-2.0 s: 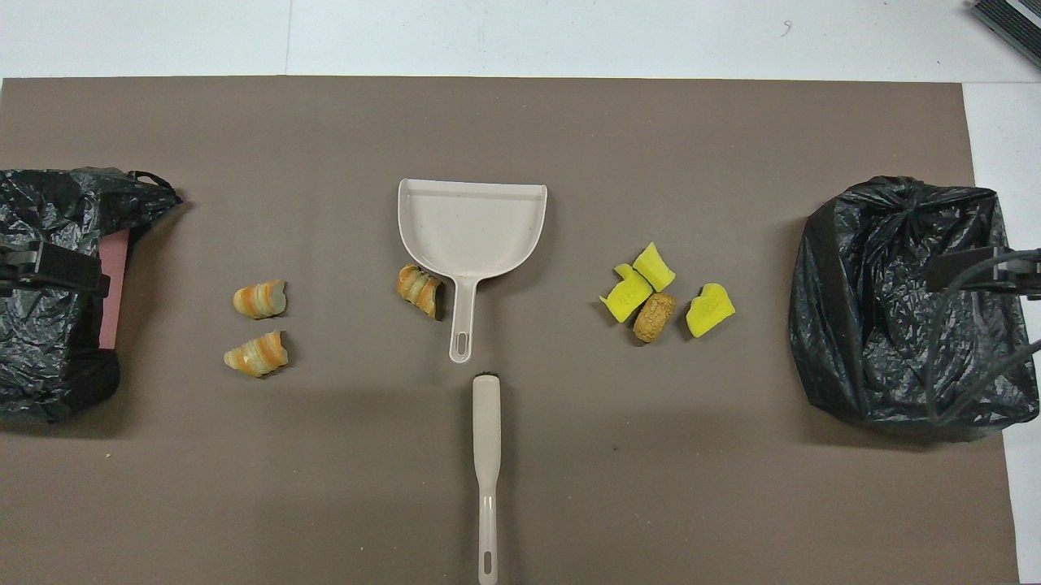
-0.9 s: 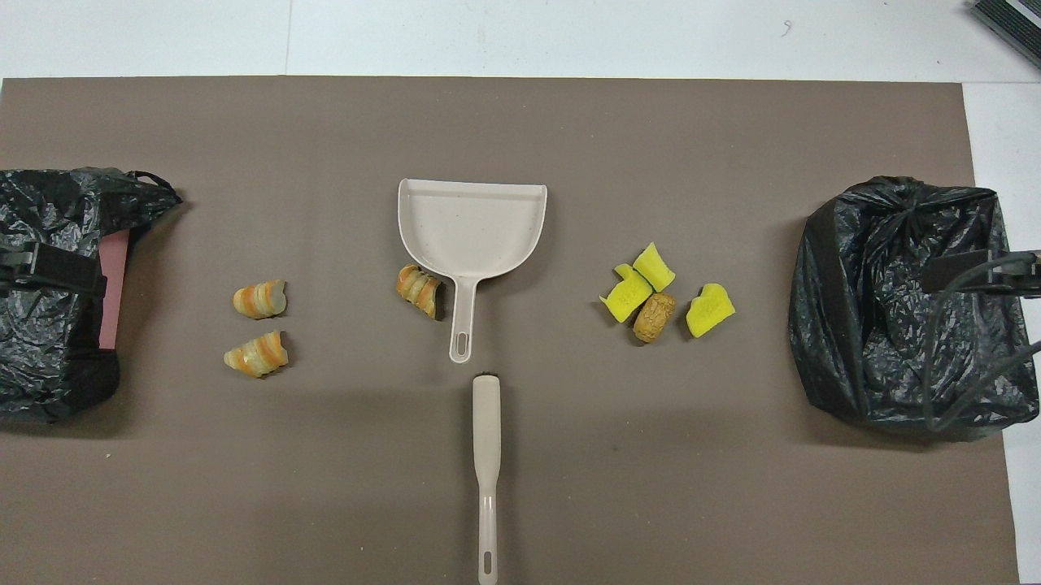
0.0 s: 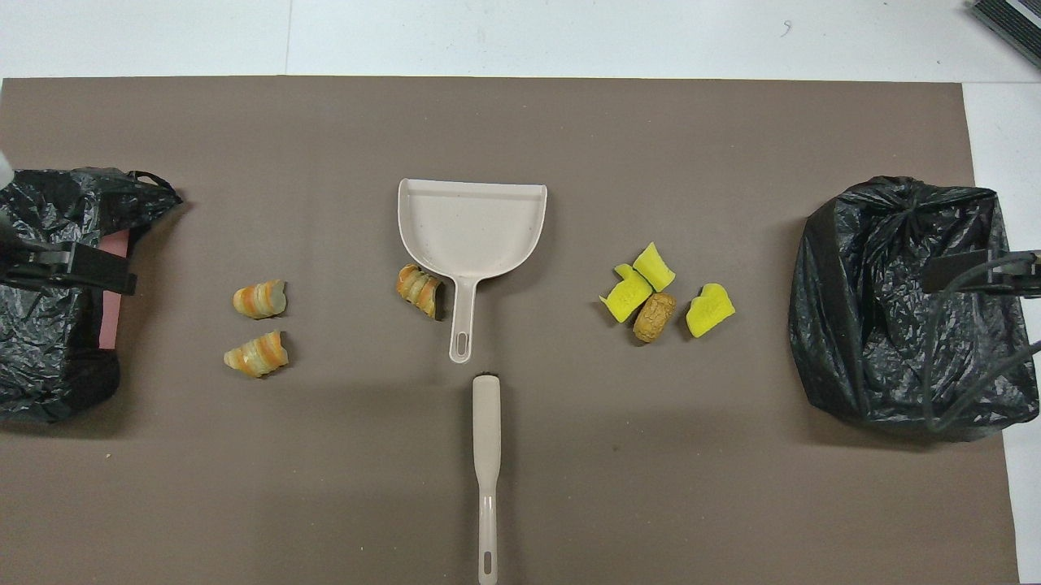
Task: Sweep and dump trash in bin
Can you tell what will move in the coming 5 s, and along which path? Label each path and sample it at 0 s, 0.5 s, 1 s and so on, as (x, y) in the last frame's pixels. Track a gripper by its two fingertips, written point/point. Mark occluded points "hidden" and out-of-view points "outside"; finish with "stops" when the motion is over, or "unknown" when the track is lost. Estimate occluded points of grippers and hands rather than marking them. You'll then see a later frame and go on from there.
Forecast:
beige hand brush: (486, 479) (486, 479) (486, 479) (486, 479) (486, 479) (486, 479) (486, 479) (486, 481) (447, 472) (342, 419) (234, 369)
robot's left gripper: (124, 283)/(35, 280) (253, 296)/(176, 282) (349, 336)/(274, 322) (457, 407)/(386, 396) (514, 484)/(449, 472) (526, 520)/(465, 507) (515, 520)/(473, 511) (501, 520)/(483, 518) (467, 526)/(449, 526) (371, 433)/(353, 440) (260, 385)/(242, 393)
robot's right gripper: (1024, 285)/(930, 281) (1024, 285)/(930, 281) (1024, 285)/(930, 281) (1024, 285)/(930, 281) (1024, 285)/(930, 281) (1024, 285)/(930, 281) (1024, 285)/(930, 281) (1024, 285)/(930, 281) (1021, 290)/(926, 286) (915, 302)/(824, 310) (715, 286)/(640, 286)

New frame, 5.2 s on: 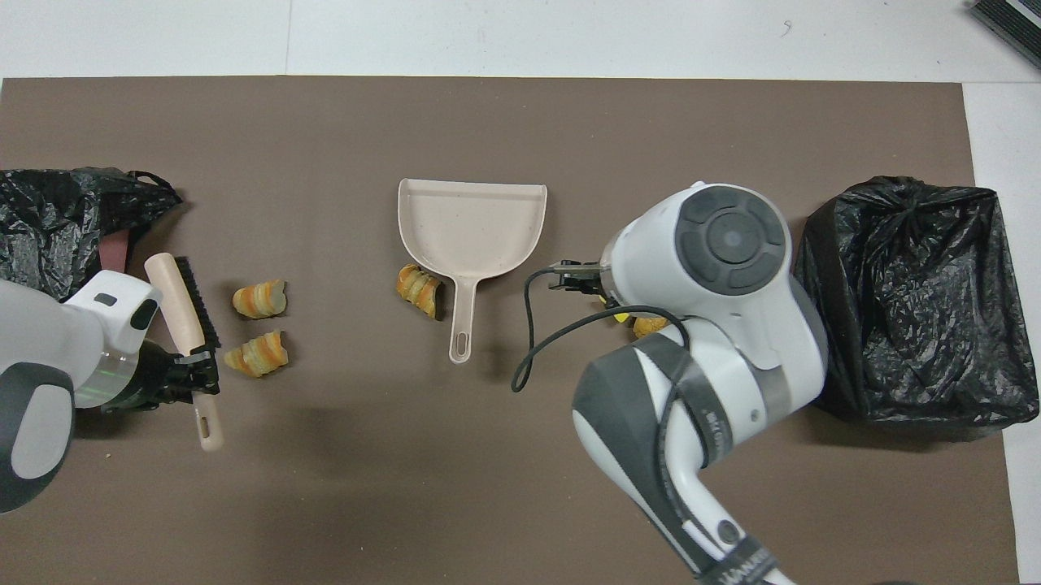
beige dustpan: (472, 247) (472, 247) (472, 247) (479, 239) (514, 198) (546, 263) (522, 312) (507, 325) stops
beige hand brush: (187, 348) (199, 370) (248, 356) (302, 354) (332, 354) (339, 356) (351, 359) (394, 367) (444, 373) (427, 343) (408, 320)
small striped croissant: (260, 299) (263, 299) (292, 302) (339, 307) (368, 307) (375, 307) (387, 310) (431, 317) (475, 321) stops
small striped croissant: (257, 354) (260, 354) (293, 353) (345, 354) (374, 353) (380, 353) (395, 357) (429, 364) (465, 367) (477, 364) (477, 362)
small striped croissant: (420, 291) (420, 291) (420, 291) (420, 291) (420, 291) (420, 291) (420, 291) (434, 284) (450, 276) stops
robot's left gripper: (213, 385)/(195, 393) (209, 409)/(192, 412) (256, 391)/(239, 393) (321, 392)/(305, 395) (348, 391)/(332, 393) (353, 392)/(337, 394) (362, 394)/(346, 397) (403, 404)/(388, 406) (467, 417)/(451, 418) (449, 381)/(432, 383) (402, 346)/(386, 348)
robot's right gripper: (639, 286)/(571, 282) (522, 312)/(458, 307) (504, 316)/(445, 313) (486, 305)/(466, 304) (570, 264)/(549, 272) (642, 290)/(633, 310) (598, 320)/(594, 340) (586, 330)/(582, 350) stops

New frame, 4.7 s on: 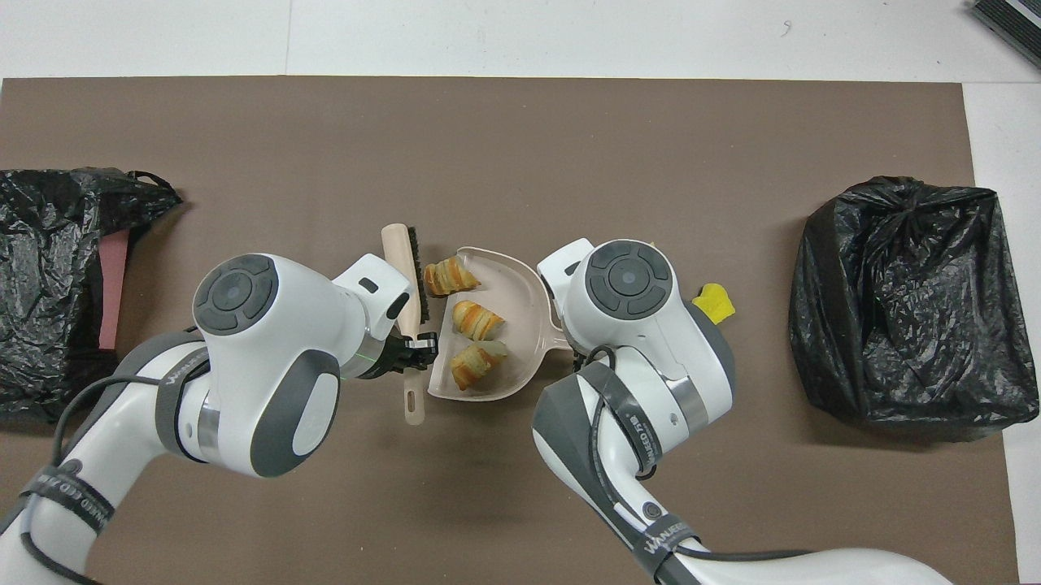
beige dustpan: (506, 327) (506, 327) (506, 327) (515, 319) (622, 269) (811, 269) (971, 304) (1029, 320) (1030, 319) (1031, 315) (987, 296)
beige hand brush: (405, 322) (410, 319) (436, 336) (352, 308) (380, 357) (432, 428) (442, 443) stops
small striped croissant: (477, 320) (477, 320) (501, 333) (512, 328) (617, 282) (792, 283) (966, 320) (1014, 331) (957, 346) (926, 353) (927, 353)
small striped croissant: (477, 362) (477, 362) (485, 371) (496, 371) (592, 326) (765, 322) (938, 366) (998, 385) (961, 391) (942, 392) (945, 390)
small striped croissant: (451, 276) (452, 276) (498, 288) (514, 281) (628, 232) (808, 233) (979, 265) (1012, 277) (938, 302) (898, 315) (898, 315)
robot's left gripper: (422, 360)/(405, 363) (416, 354)/(400, 355) (456, 381)/(440, 380) (367, 348)/(350, 350) (395, 386)/(378, 391) (449, 470)/(431, 473) (457, 482)/(439, 484) (458, 422)/(400, 437) (396, 314)/(337, 336) (303, 269)/(242, 284) (211, 257)/(139, 260)
robot's right gripper: (587, 332)/(582, 351) (587, 334)/(582, 353) (587, 334)/(582, 354) (594, 329)/(589, 349) (711, 297)/(702, 318) (916, 309)/(906, 329) outside outside outside outside outside

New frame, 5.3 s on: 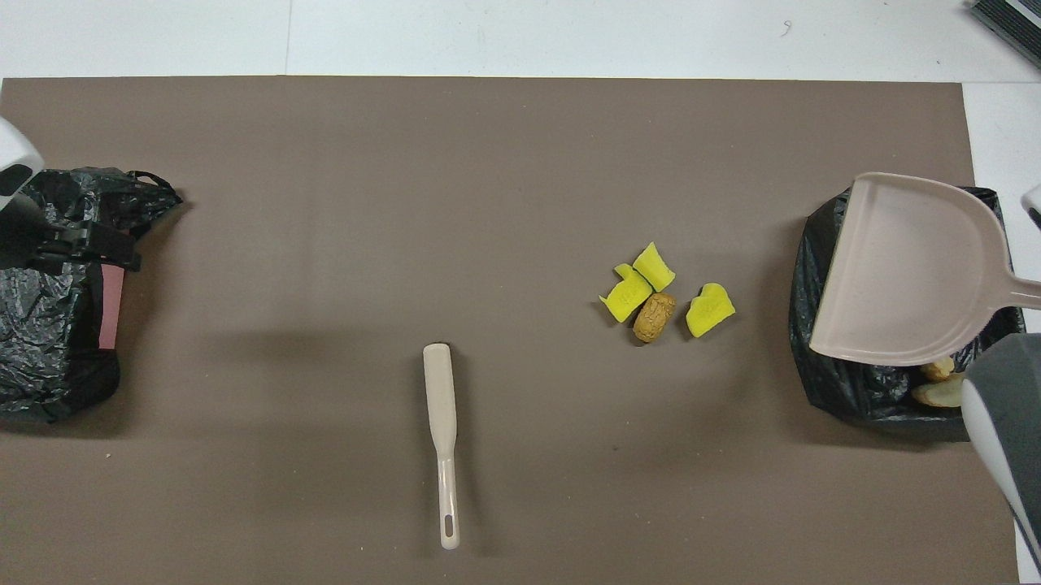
beige dustpan: (927, 273) (749, 230) (618, 217) (514, 207) (469, 206) stops
robot's left gripper: (136, 261)/(62, 265) (122, 265)/(39, 271) (92, 289)/(2, 292) (93, 295)/(3, 297) (87, 295)/outside (87, 295)/outside (91, 295)/(1, 297) (205, 264)/(119, 257) (348, 263)/(274, 250) (429, 260)/(364, 249) (473, 266)/(413, 259)
robot's right gripper: outside (834, 297)/(813, 316) (658, 299)/(635, 307) (525, 282)/(502, 282) (470, 271)/(450, 269) (471, 275)/(447, 273) (485, 284)/(422, 281) (482, 373)/(415, 379) (488, 460)/(425, 471) (490, 482)/(430, 495) (472, 487)/(448, 492)

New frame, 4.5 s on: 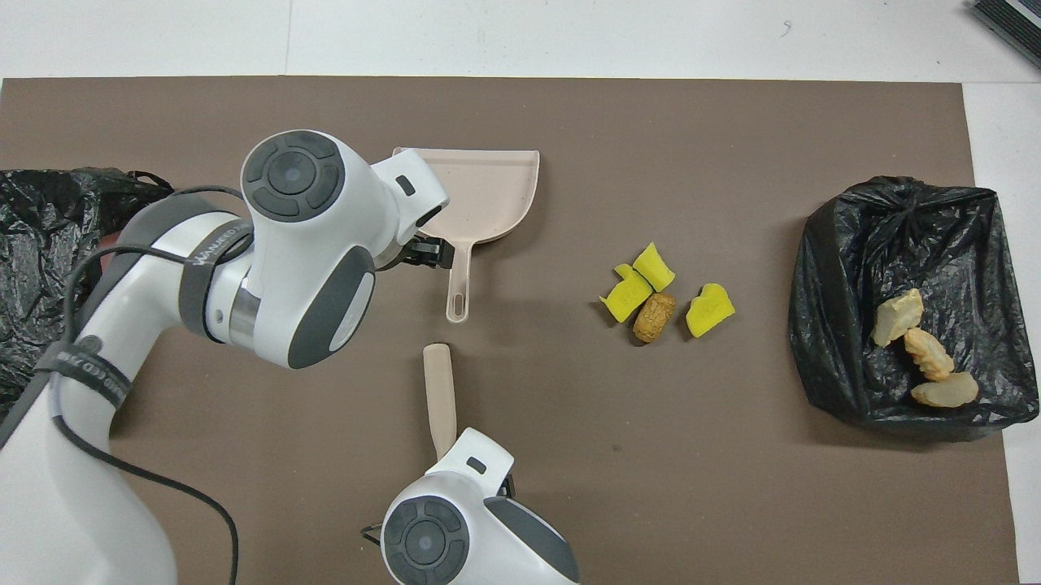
beige dustpan: (465, 213) (465, 213) (462, 209) (434, 184) (388, 184) (380, 246) (408, 295) (430, 315) (435, 328) stops
beige hand brush: (444, 444) (448, 444) (458, 440) (514, 412) (615, 361) (727, 329) (764, 333) (710, 347) (627, 356) (591, 355) (578, 351)
yellow sponge piece: (626, 292) (626, 292) (626, 292) (626, 292) (626, 292) (626, 292) (626, 292) (611, 289) (553, 290) (514, 289) (487, 287)
yellow sponge piece: (654, 267) (654, 267) (654, 267) (654, 267) (654, 267) (654, 267) (654, 267) (640, 265) (583, 268) (548, 266) (528, 260)
yellow sponge piece: (709, 309) (709, 309) (709, 309) (709, 309) (709, 309) (709, 309) (709, 309) (673, 316) (592, 326) (526, 338) (468, 352)
brown bread roll: (654, 317) (654, 317) (654, 317) (654, 317) (654, 317) (654, 317) (654, 317) (631, 320) (561, 332) (507, 341) (465, 349)
robot's left gripper: (434, 258)/(369, 248) (475, 267)/(416, 260) (462, 276)/(441, 273) (425, 244)/(405, 241) (337, 245)/(319, 234) (292, 293)/(284, 275) (330, 319)/(327, 300) (349, 332)/(346, 312) (353, 345)/(351, 325) (366, 350)/(364, 330) (368, 349)/(367, 329)
robot's right gripper: (490, 483)/(430, 496) (469, 489)/(449, 493) (472, 489)/(455, 492) (527, 462)/(509, 465) (625, 417)/(605, 418) (746, 376)/(727, 376) (789, 379)/(770, 380) (726, 390)/(709, 393) (645, 401)/(629, 403) (550, 416)/(534, 416) (527, 422)/(510, 422)

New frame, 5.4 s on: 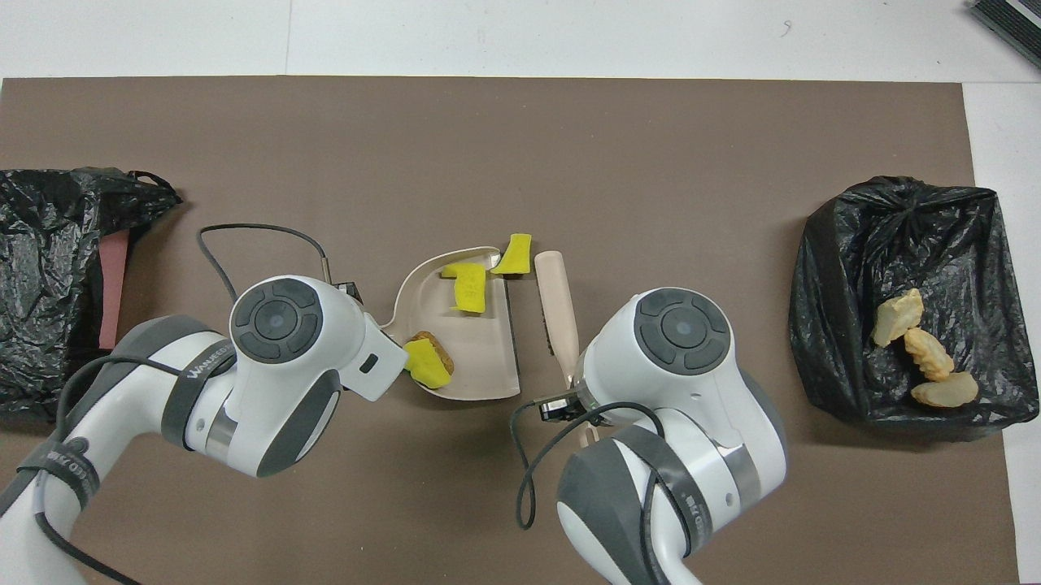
beige dustpan: (444, 327) (433, 322) (432, 326) (427, 323) (397, 300) (321, 258) (205, 261) (76, 284) (28, 284) (8, 275) (0, 247)
beige hand brush: (568, 348) (595, 310) (544, 330) (518, 349) (559, 347) (548, 423) (538, 461) (537, 475) stops
yellow sponge piece: (467, 286) (454, 281) (436, 296) (420, 301) (389, 276) (312, 234) (194, 235) (64, 255) hidden hidden hidden
yellow sponge piece: (514, 255) (510, 253) (484, 287) (457, 307) (426, 283) (352, 241) (236, 243) (108, 264) (48, 266) (14, 260) (23, 262)
yellow sponge piece: (425, 362) (411, 358) (412, 362) (405, 358) (370, 334) (288, 296) (162, 301) (23, 324) hidden hidden (26, 317)
brown bread roll: (434, 354) (423, 352) (423, 356) (418, 353) (387, 329) (311, 291) (190, 295) (53, 316) hidden hidden (5, 330)
robot's left gripper: (364, 346)/(362, 326) (351, 344)/(348, 325) (354, 350)/(351, 330) (354, 346)/(351, 327) (314, 319)/(312, 299) (227, 277)/(225, 256) (102, 260)/(100, 237) outside outside outside outside
robot's right gripper: (591, 407)/(573, 410) (640, 341)/(624, 348) (576, 370)/(561, 378) (543, 405)/(526, 410) (588, 398)/(568, 400) (564, 490)/(545, 491) (553, 524)/(535, 526) (551, 528)/(534, 529) (549, 522)/(526, 523) (561, 504)/(503, 506) (596, 431)/(531, 428)

